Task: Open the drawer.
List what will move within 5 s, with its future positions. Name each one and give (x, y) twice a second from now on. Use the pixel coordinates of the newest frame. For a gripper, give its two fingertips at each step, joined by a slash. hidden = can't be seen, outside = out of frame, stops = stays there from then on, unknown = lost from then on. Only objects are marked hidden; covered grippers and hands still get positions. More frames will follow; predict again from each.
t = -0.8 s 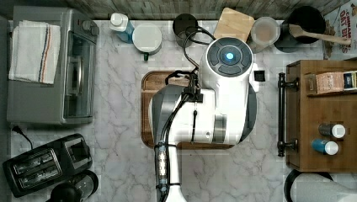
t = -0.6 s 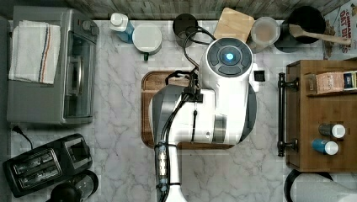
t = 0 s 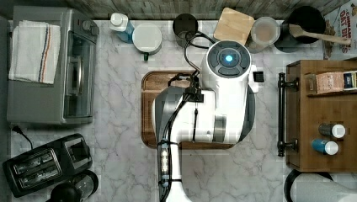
gripper: (224, 105)/(203, 87) (237, 105)/(211, 97) (275, 98)/(248, 91) (301, 107)/(273, 102) (303, 112)/(275, 111) (299, 111)/(272, 110) (295, 109)/(269, 107) (295, 114)/(270, 111) (291, 115)/(267, 110) (287, 117)/(264, 113) (287, 118)/(263, 117)

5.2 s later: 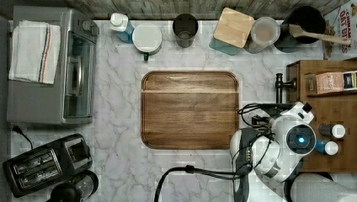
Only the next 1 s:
wooden drawer with black handle: (311, 115) (304, 115) (293, 115)
gripper: (284, 119)/(261, 118) (278, 118)/(255, 115) (265, 116)/(244, 107)

